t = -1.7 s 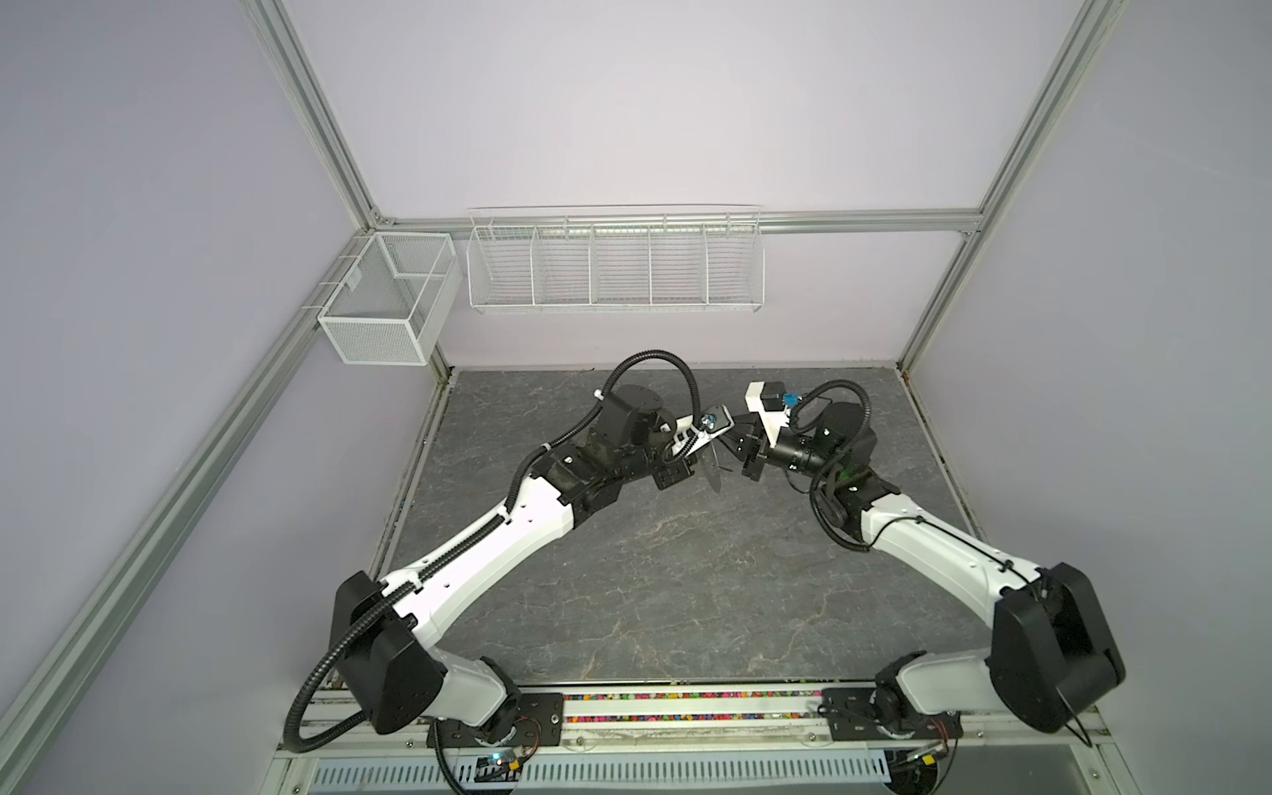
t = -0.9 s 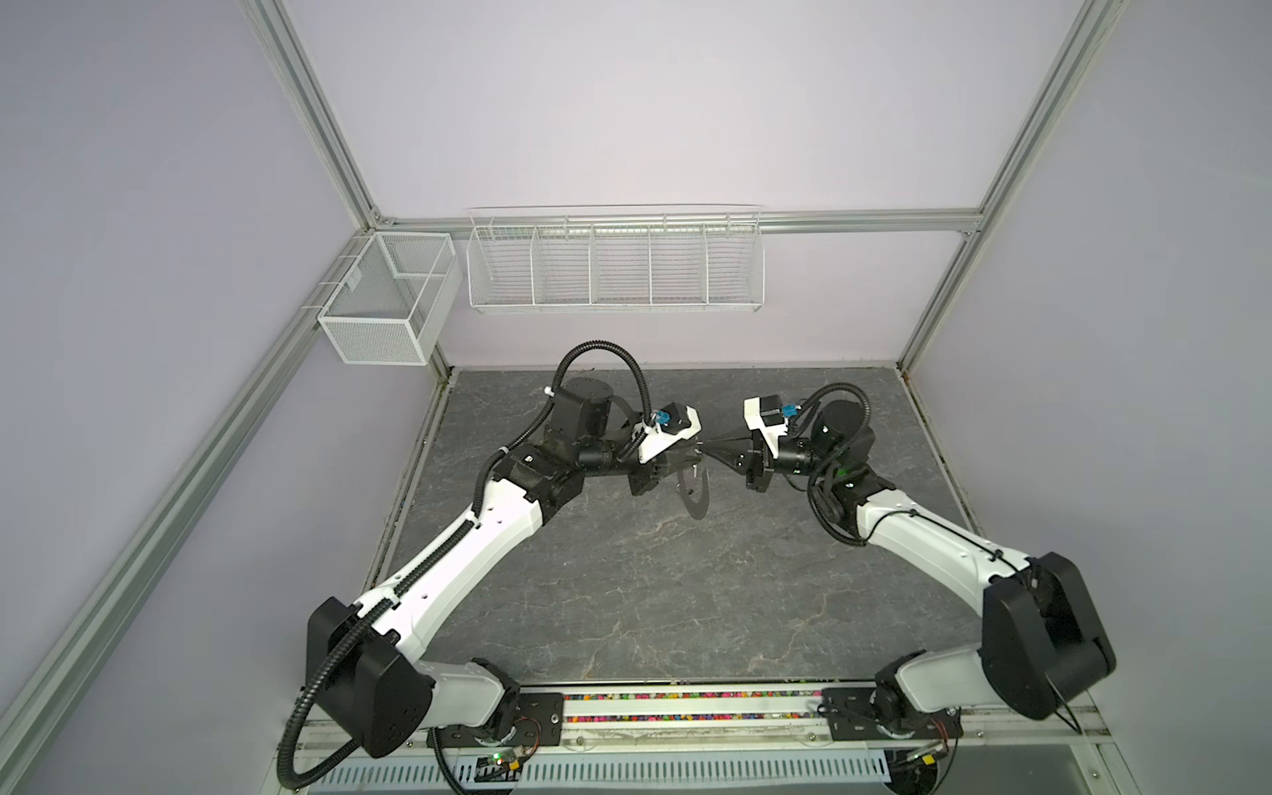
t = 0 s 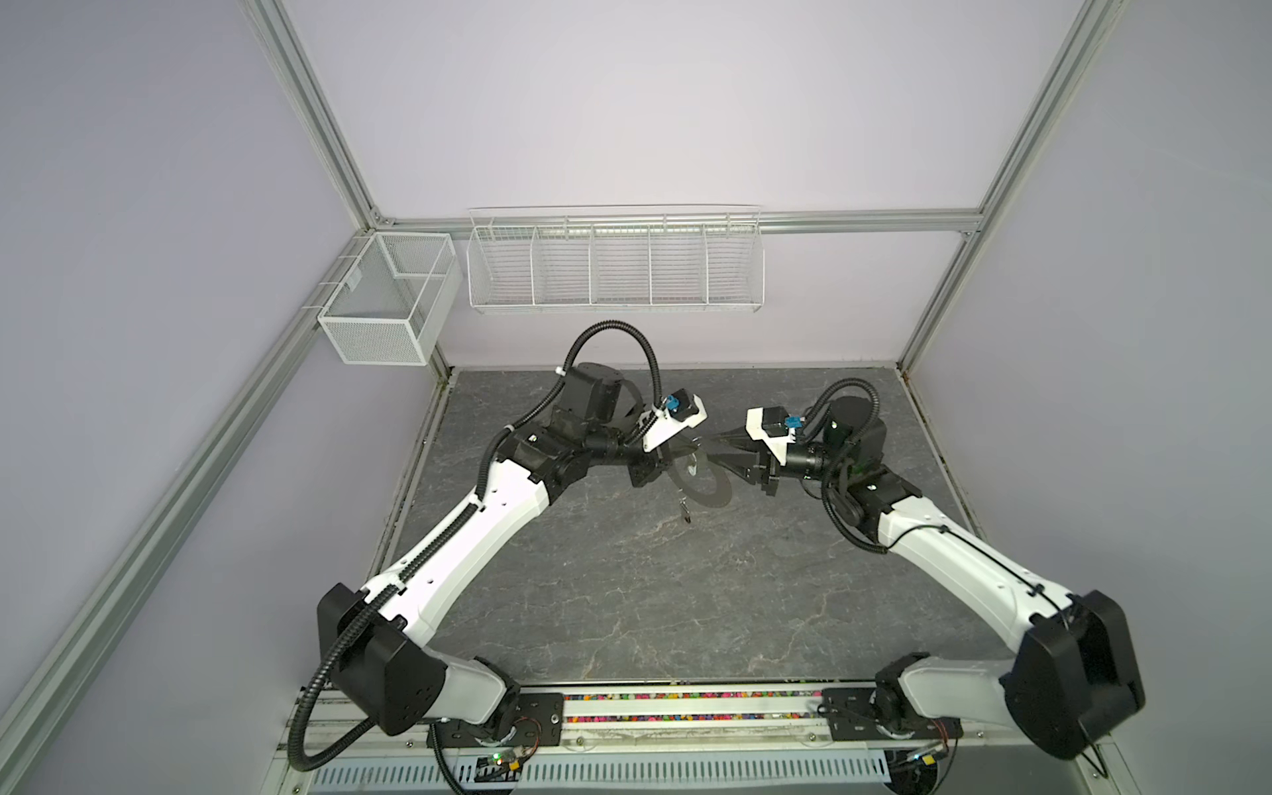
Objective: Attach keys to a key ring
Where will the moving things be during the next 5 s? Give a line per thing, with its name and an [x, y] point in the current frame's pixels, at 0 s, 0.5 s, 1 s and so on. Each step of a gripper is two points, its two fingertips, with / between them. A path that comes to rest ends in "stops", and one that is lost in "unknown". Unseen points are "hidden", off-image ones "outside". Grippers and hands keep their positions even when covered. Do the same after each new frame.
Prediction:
large grey metal key ring: [698, 477] [698, 491] [702, 497] [694, 501] [690, 511] [694, 515] [691, 516] [688, 517] [698, 493] [699, 474] [699, 466]
key with black tag: [686, 515] [671, 519] [702, 513] [681, 515] [684, 527] [694, 523] [679, 530] [664, 537] [683, 516] [691, 498] [697, 493]
key with white tag: [692, 467] [692, 475] [696, 485] [696, 487] [694, 493] [686, 495] [685, 495] [684, 495] [686, 473] [689, 449] [693, 440]
robot's left gripper: [693, 446]/[694, 447] [698, 459]/[699, 460] [696, 473]/[697, 474] [698, 475]/[698, 476] [692, 481]/[692, 482] [686, 484]/[686, 485] [687, 484]/[687, 486] [685, 483]/[685, 485] [662, 453]/[671, 484] [670, 444]/[684, 467] [684, 435]/[694, 453]
robot's right gripper: [708, 456]/[711, 439] [714, 466]/[718, 451] [710, 468]/[715, 453] [703, 473]/[705, 463] [699, 477]/[702, 467] [696, 477]/[698, 467] [692, 480]/[693, 473] [689, 479]/[689, 477] [694, 459]/[694, 458] [697, 437]/[698, 436] [702, 425]/[703, 424]

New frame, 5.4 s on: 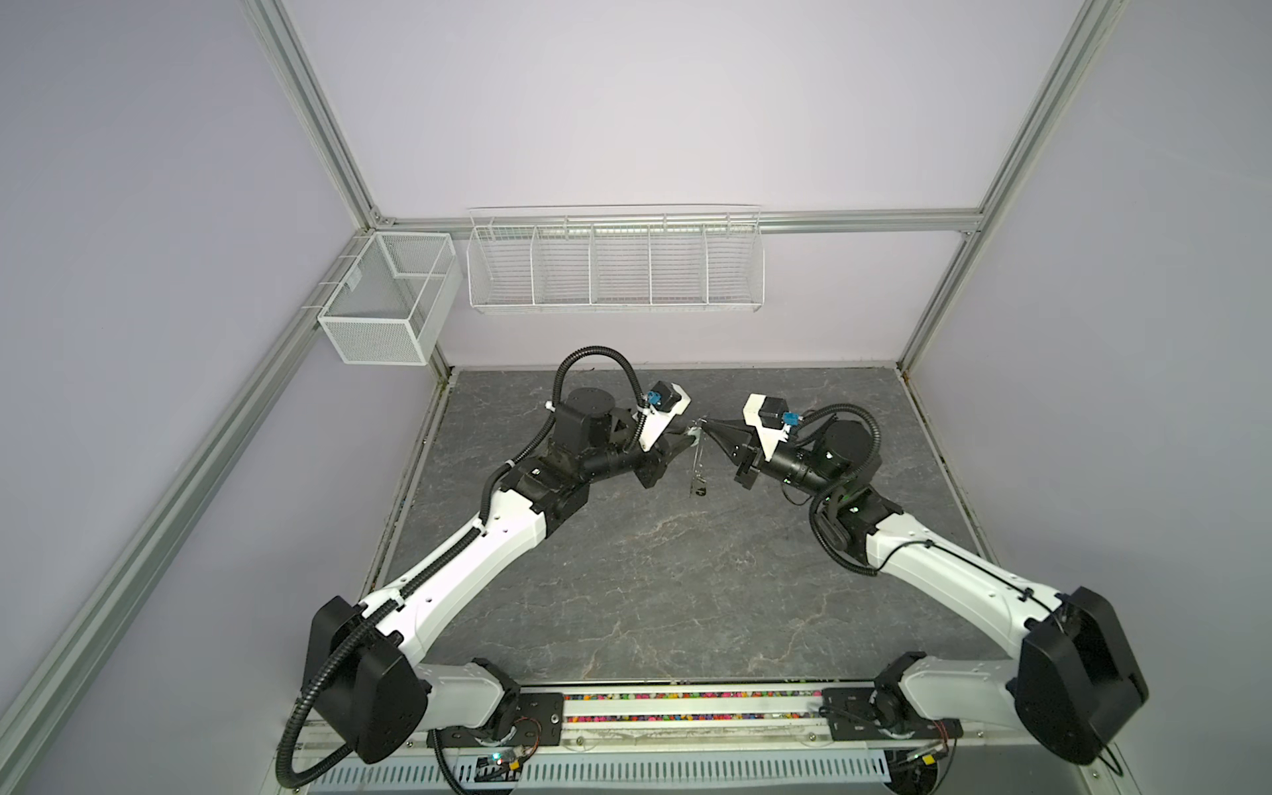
large grey metal key ring: [698, 459] [699, 461] [700, 467] [692, 474] [702, 469] [746, 456] [717, 473] [689, 489] [672, 499] stops
key with black tag: [700, 489] [696, 492] [688, 490] [684, 496] [709, 490] [754, 470] [736, 473] [718, 477] [708, 479] stops
key with white tag: [696, 433] [696, 433] [698, 438] [700, 444] [719, 442] [755, 433] [702, 461] [650, 488] [618, 505] stops
robot's left gripper: [685, 429]/[692, 439] [693, 434]/[694, 435] [696, 440]/[696, 441] [685, 437]/[686, 438] [696, 434]/[696, 435] [749, 425]/[749, 426] [679, 479]/[680, 480] [625, 487]/[633, 500] [492, 464]/[543, 467] [481, 482]/[529, 475] [482, 472]/[530, 465]
robot's right gripper: [702, 424]/[703, 423] [701, 421]/[702, 420] [702, 426]/[703, 425] [703, 442]/[704, 441] [723, 434]/[733, 421] [808, 429]/[832, 417] [786, 458]/[804, 445] [784, 469]/[804, 456] [813, 472]/[854, 464] [815, 488]/[855, 482] [817, 476]/[856, 471]

